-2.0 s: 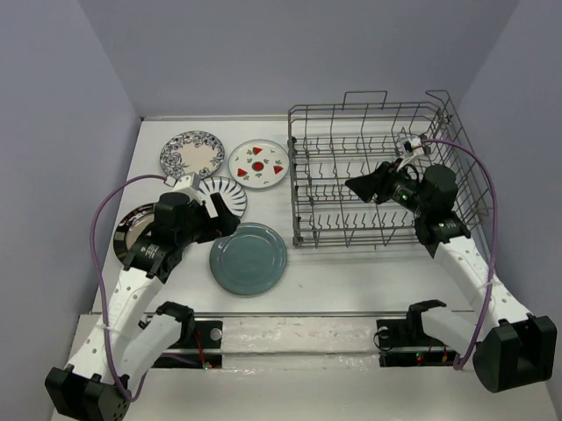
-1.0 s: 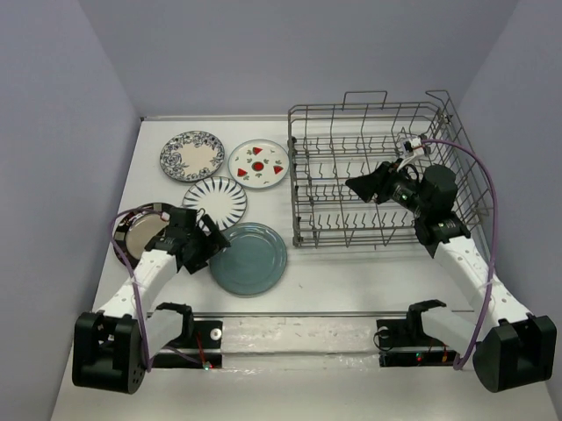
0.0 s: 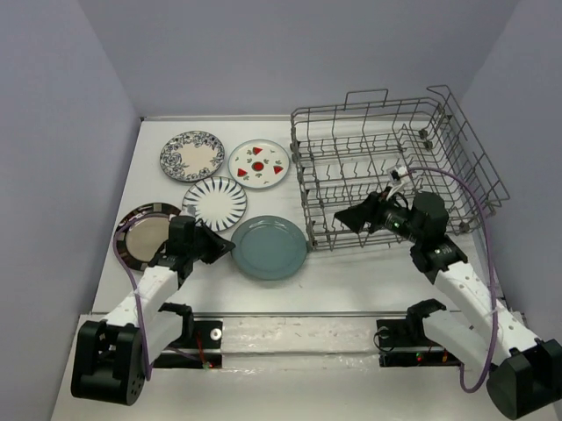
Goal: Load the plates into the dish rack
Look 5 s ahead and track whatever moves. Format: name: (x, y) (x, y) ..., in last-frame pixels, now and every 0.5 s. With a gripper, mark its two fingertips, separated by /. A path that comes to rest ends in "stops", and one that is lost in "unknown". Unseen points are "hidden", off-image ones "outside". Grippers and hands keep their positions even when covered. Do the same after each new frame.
teal plate: (269, 247) (264, 246) (249, 235) (253, 237) (256, 239) (260, 239) (259, 240) (275, 210) (319, 141) (387, 103) (421, 118)
robot's left gripper: (232, 245)/(232, 245) (231, 243)/(232, 243) (219, 218)/(220, 218) (224, 226)/(224, 226) (225, 227)/(225, 226) (230, 226)/(230, 226) (231, 224)/(231, 224) (221, 208)/(221, 208) (171, 172)/(201, 171) (215, 211)/(241, 220) (223, 216)/(248, 231)
robot's right gripper: (335, 212)/(347, 207) (332, 216)/(345, 216) (315, 201)/(330, 197) (260, 206)/(268, 200) (266, 172)/(270, 158) (252, 207)/(251, 192) (247, 220)/(244, 207) (248, 219)/(248, 219) (257, 156)/(257, 155) (430, 111)/(431, 111) (440, 110)/(441, 110)

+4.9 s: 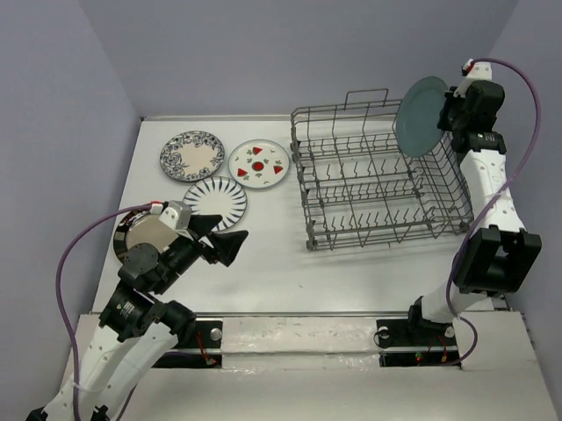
teal plate: (422, 117) (415, 123) (409, 131) (405, 139) stops
white plate with blue stripes: (215, 203) (215, 203) (215, 203) (215, 203) (215, 203) (215, 203) (215, 203) (215, 203) (215, 203) (218, 206) (231, 216)
robot's left gripper: (222, 216)/(247, 230) (223, 216)/(248, 230) (224, 215)/(249, 228) (218, 212)/(245, 219) (214, 215)/(240, 209) (167, 226)/(186, 205) (195, 231)/(212, 213) (194, 195)/(218, 188) (199, 200)/(228, 201) (198, 202)/(226, 202) (200, 206)/(228, 204)
robot's right gripper: (443, 111)/(444, 111) (435, 113)/(436, 112) (426, 120)/(428, 120) (401, 117)/(418, 117) (393, 107)/(421, 110) (311, 158)/(330, 152) (264, 187)/(277, 180) (247, 198)/(262, 196) (241, 199)/(252, 199) (247, 201)/(248, 201) (263, 207)/(263, 207)

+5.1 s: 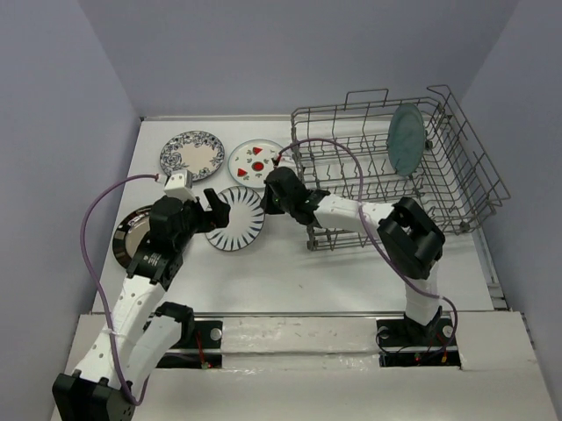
white plate with blue stripes: (234, 218) (242, 210) (239, 209) (236, 208) (239, 201) (249, 195) (272, 166) (372, 113) (395, 128) (393, 138) (393, 143)
robot's left gripper: (200, 208)/(228, 205) (203, 214)/(229, 208) (202, 232)/(223, 218) (210, 228)/(226, 214) (211, 201)/(213, 200) (225, 195)/(227, 194) (222, 182)/(241, 185) (222, 202)/(247, 212) (230, 208)/(254, 220) (229, 208)/(254, 218) (233, 212)/(258, 218)
robot's right gripper: (264, 202)/(264, 202) (268, 192)/(269, 192) (266, 193)/(266, 193) (265, 189)/(265, 189) (263, 182)/(265, 183) (256, 187)/(259, 187) (265, 160)/(266, 160) (398, 109)/(401, 110) (407, 120)/(410, 119) (397, 134)/(400, 133) (385, 119)/(411, 119)

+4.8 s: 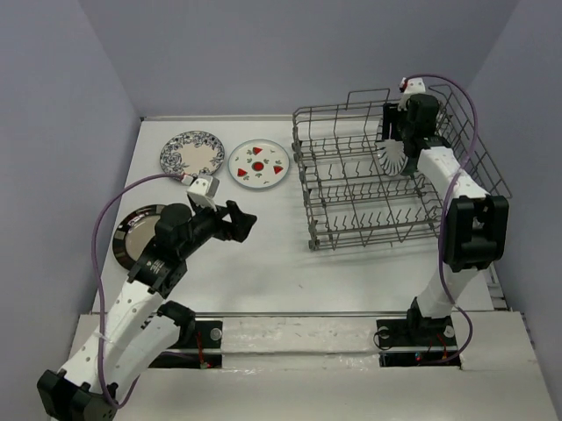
watermelon pattern plate: (258, 164) (258, 164) (258, 164) (259, 164) (263, 162) (259, 183) (251, 187) (255, 188) (259, 183) (351, 113) (373, 124)
robot's left gripper: (230, 209)/(256, 216) (230, 208)/(256, 206) (217, 194)/(236, 180) (227, 183)/(242, 172) (238, 174)/(240, 172) (231, 189)/(231, 188) (217, 192)/(217, 192) (218, 191)/(218, 191) (217, 185)/(224, 182) (203, 190)/(230, 192) (211, 197)/(238, 202)
robot's right gripper: (387, 125)/(409, 124) (377, 103)/(406, 106) (346, 138)/(370, 137) (326, 151)/(346, 147) (325, 153)/(345, 149) (317, 153)/(336, 147) (280, 166)/(295, 156) (272, 171)/(284, 161) (274, 174)/(274, 173) (365, 114)/(368, 113) (389, 118)/(393, 117)

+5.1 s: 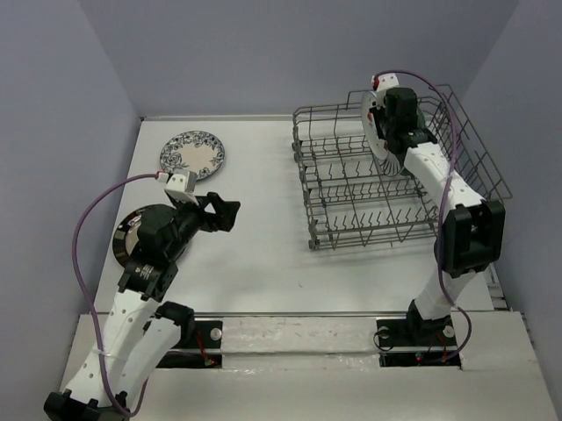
watermelon pattern plate: (376, 125) (374, 138) (378, 144) stops
blue floral plate: (192, 156) (192, 156) (192, 156) (192, 156) (192, 156) (193, 155) (202, 151) (210, 159) (245, 167) (260, 185) (287, 168)
robot's left gripper: (211, 197)/(238, 202) (210, 197)/(237, 201) (208, 192)/(236, 191) (178, 180)/(200, 165) (161, 172)/(179, 154) (165, 176)/(179, 160) (178, 161)/(178, 161) (181, 163)/(181, 163) (210, 173)/(210, 173) (221, 185)/(221, 185) (216, 190)/(233, 193)
robot's right gripper: (388, 122)/(391, 121) (382, 134)/(386, 133) (373, 121)/(404, 118) (357, 128)/(385, 127) (341, 158)/(362, 155) (336, 162)/(355, 160) (331, 165)/(349, 163) (295, 169)/(313, 163) (281, 163)/(302, 158) (276, 176)/(281, 175) (310, 159)/(311, 159)

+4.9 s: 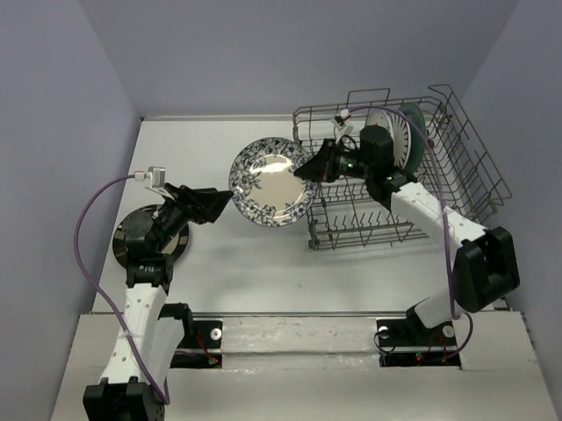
blue floral plate: (273, 182) (352, 118) (373, 120) (367, 137) (364, 144) stops
dark-rimmed beige plate: (151, 239) (151, 239) (151, 239) (151, 239) (151, 239) (151, 239) (151, 239) (151, 239) (151, 239) (167, 237) (186, 234)
robot's left gripper: (216, 188)/(231, 191) (222, 202)/(243, 211) (222, 205)/(243, 212) (221, 205)/(243, 212) (220, 205)/(242, 211) (201, 171)/(227, 176) (161, 155)/(191, 163) (168, 174)/(198, 181) (178, 184)/(209, 191) stops
robot's right gripper: (297, 169)/(298, 169) (384, 104)/(386, 104) (387, 114)/(390, 114) (382, 131)/(384, 131) (368, 128)/(389, 125) (296, 129)/(318, 123) (217, 190)/(232, 186) (185, 229)/(199, 227) (175, 230)/(184, 230) (196, 227)/(196, 227) (216, 225)/(221, 226)

